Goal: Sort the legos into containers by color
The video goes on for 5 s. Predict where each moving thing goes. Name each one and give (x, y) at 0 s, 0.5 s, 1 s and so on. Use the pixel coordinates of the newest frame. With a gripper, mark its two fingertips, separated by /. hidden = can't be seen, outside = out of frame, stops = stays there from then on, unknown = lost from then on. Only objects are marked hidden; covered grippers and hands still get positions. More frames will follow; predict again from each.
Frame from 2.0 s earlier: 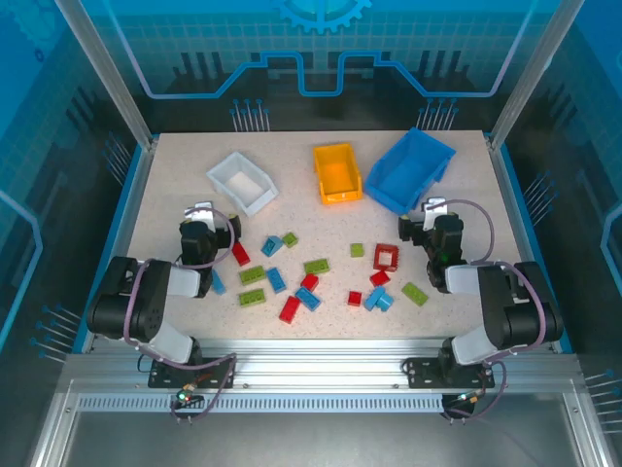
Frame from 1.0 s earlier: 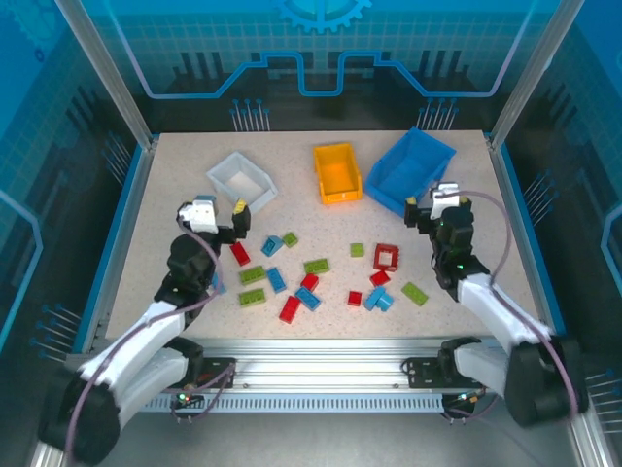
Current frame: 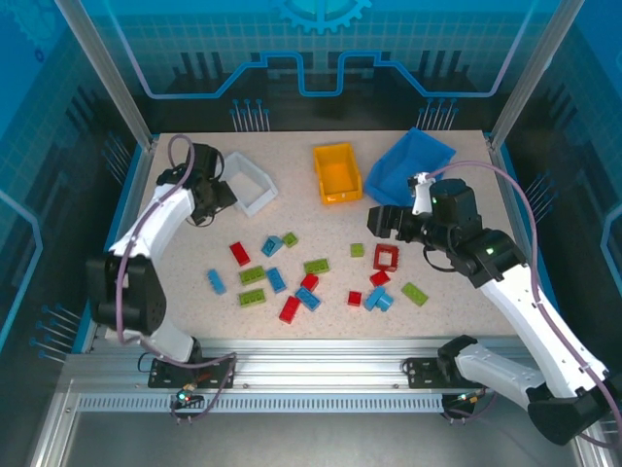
white plastic bin: (242, 183) (242, 183) (255, 186) (295, 184) (298, 183) (298, 183) (298, 183) (295, 180) (289, 184) (278, 192) (279, 194)
large blue plastic bin: (409, 170) (409, 170) (409, 170) (409, 170) (410, 171) (410, 171) (410, 171) (408, 172) (406, 172) (387, 178) (388, 181)
robot's left gripper: (206, 213)/(227, 201) (221, 201)/(237, 193) (233, 195)/(235, 194) (268, 185)/(269, 185) (266, 183)/(270, 182) (294, 169)/(315, 164) (305, 176)/(326, 172) (312, 181)/(321, 181) (307, 183)/(313, 184) (291, 192)/(296, 192) (292, 185)/(300, 185)
robot's right gripper: (371, 214)/(400, 215) (368, 216)/(396, 216) (366, 213)/(395, 214) (373, 208)/(401, 211) (376, 207)/(404, 210) (382, 201)/(410, 207) (386, 198)/(413, 204) (409, 187)/(436, 199) (416, 170)/(435, 179) (406, 183)/(410, 184) (412, 189)/(416, 190)

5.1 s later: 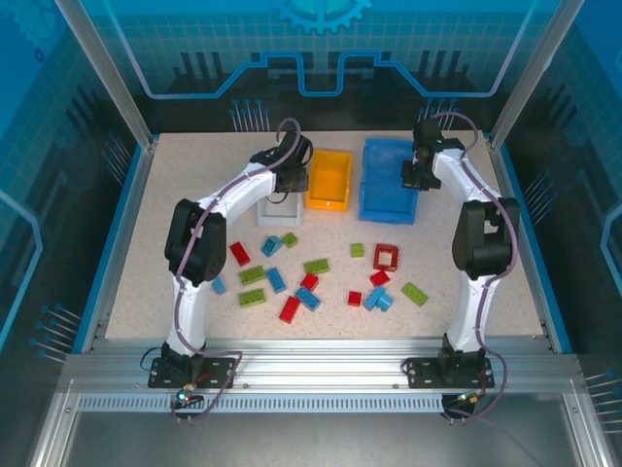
white plastic bin: (280, 194) (281, 195) (262, 198) stops
orange plastic bin: (329, 180) (327, 180) (308, 195) stops
large blue plastic bin: (389, 181) (375, 168) (355, 180) (355, 184) (361, 189) stops
red lego window frame: (386, 257) (386, 257) (386, 257) (386, 257) (386, 257) (386, 257) (385, 249) (382, 228) (380, 207) (369, 210) (359, 213)
robot's left gripper: (288, 183)/(297, 183) (257, 188)/(272, 186) (232, 204)/(252, 198) (226, 205)/(247, 199) (239, 214)/(261, 207) (272, 232)/(303, 228) (303, 281)/(332, 288) (305, 282)/(334, 288) (296, 254)/(329, 259) (283, 243)/(319, 246) (271, 246)/(307, 247)
robot's right gripper: (411, 185)/(415, 185) (395, 169)/(399, 169) (375, 182)/(379, 181) (377, 185)/(381, 185) (382, 192)/(389, 192) (399, 199)/(417, 201) (395, 251)/(407, 254) (398, 257)/(400, 258) (393, 206)/(394, 206) (368, 203)/(370, 203) (362, 195)/(373, 195)

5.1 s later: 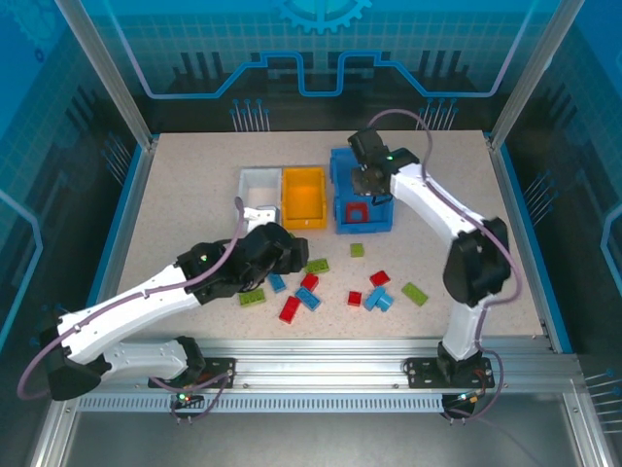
long blue lego brick: hidden (217, 281) (219, 280) hidden hidden (259, 207) stops
robot's left gripper: (263, 246)/(299, 245) (203, 286)/(232, 266) (209, 286)/(226, 271) (215, 279)/(223, 274) (237, 219)/(246, 216) (253, 204)/(262, 203) (249, 208)/(268, 205) (298, 226)/(323, 227) (314, 264)/(338, 267) stops
robot's right gripper: (361, 185)/(374, 185) (302, 253)/(319, 240) (283, 283)/(297, 270) (283, 280)/(298, 268) (291, 250)/(309, 241) (296, 243)/(315, 236) (325, 241)/(347, 238) (404, 277)/(426, 287) (402, 297)/(426, 309) (406, 299)/(430, 307) (414, 280)/(433, 289)

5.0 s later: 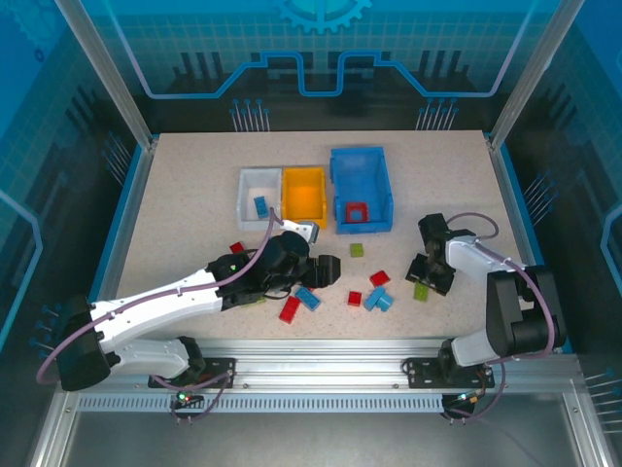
long green lego brick: (422, 288) (420, 288) (332, 234) (302, 207) stops
robot's left gripper: (314, 262)/(337, 265) (313, 259)/(336, 262) (259, 243)/(284, 238) (242, 255)/(268, 248) (243, 257)/(269, 251) (232, 260)/(258, 251) (244, 258)/(270, 258) (258, 241)/(281, 249) (266, 246)/(279, 249) (262, 243)/(272, 245) (252, 198)/(263, 198)
robot's right gripper: (414, 280)/(432, 289) (416, 280)/(425, 285) (328, 227)/(338, 227) (298, 202)/(307, 202) (295, 204)/(312, 204) (293, 188)/(312, 187) (321, 273)/(339, 267) (323, 278)/(341, 272) (323, 276)/(342, 269) (324, 272)/(343, 266) (312, 237)/(332, 233)

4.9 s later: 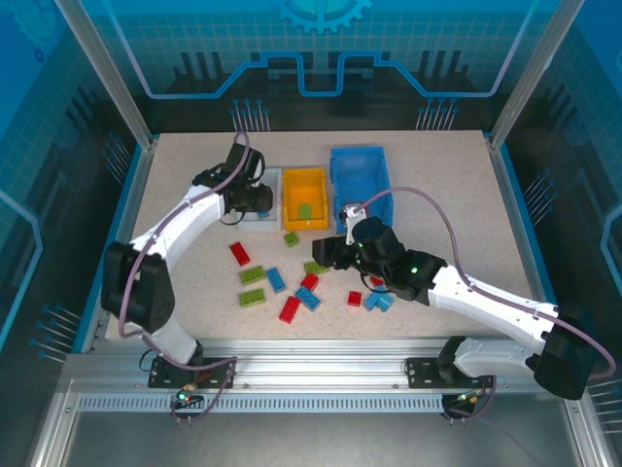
long red lego brick: (240, 253) (240, 253) (240, 253) (240, 253) hidden hidden hidden (356, 194) stops
robot's left gripper: (254, 202)/(266, 202) (257, 197)/(267, 195) (254, 198)/(272, 193) (223, 217)/(241, 207) (192, 266)/(207, 253) (188, 279)/(204, 265) (235, 254)/(250, 243) (296, 254)/(315, 250) (312, 242)/(333, 242) (273, 244)/(297, 241) (277, 253)/(303, 247)
robot's right gripper: (315, 242)/(335, 238) (312, 234)/(332, 231) (321, 240)/(341, 238) (280, 269)/(300, 259) (232, 262)/(253, 251) (236, 256)/(244, 251) (315, 199)/(326, 197) (353, 196)/(363, 197) (350, 191)/(364, 192) (347, 163)/(365, 165) (334, 247)/(357, 238)

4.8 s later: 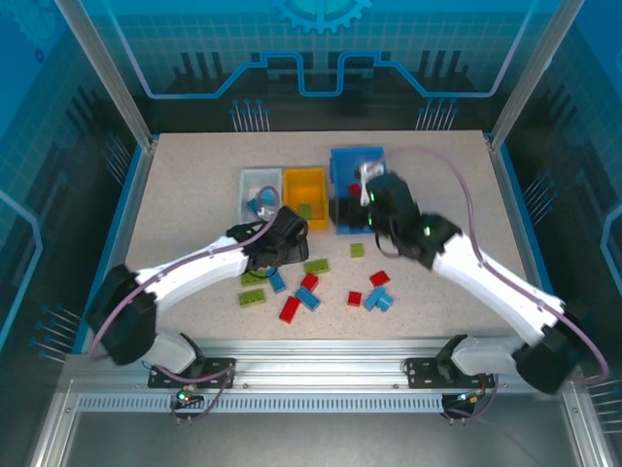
robot's left gripper: (274, 252)/(299, 248) (279, 243)/(302, 236) (283, 239)/(297, 235) (286, 240)/(296, 238) (302, 185)/(312, 183) (298, 197)/(314, 195) (305, 190)/(327, 187) (321, 266)/(341, 273) (320, 268)/(339, 276) (308, 259)/(329, 266) (301, 256)/(322, 262)
robot's right gripper: (335, 201)/(360, 197) (339, 258)/(362, 249) (338, 259)/(361, 250) (338, 257)/(361, 248) (338, 246)/(361, 238) (340, 243)/(363, 237) (373, 262)/(398, 265) (372, 267)/(390, 279) (376, 273)/(386, 284) (372, 222)/(380, 225) (374, 208)/(381, 208)

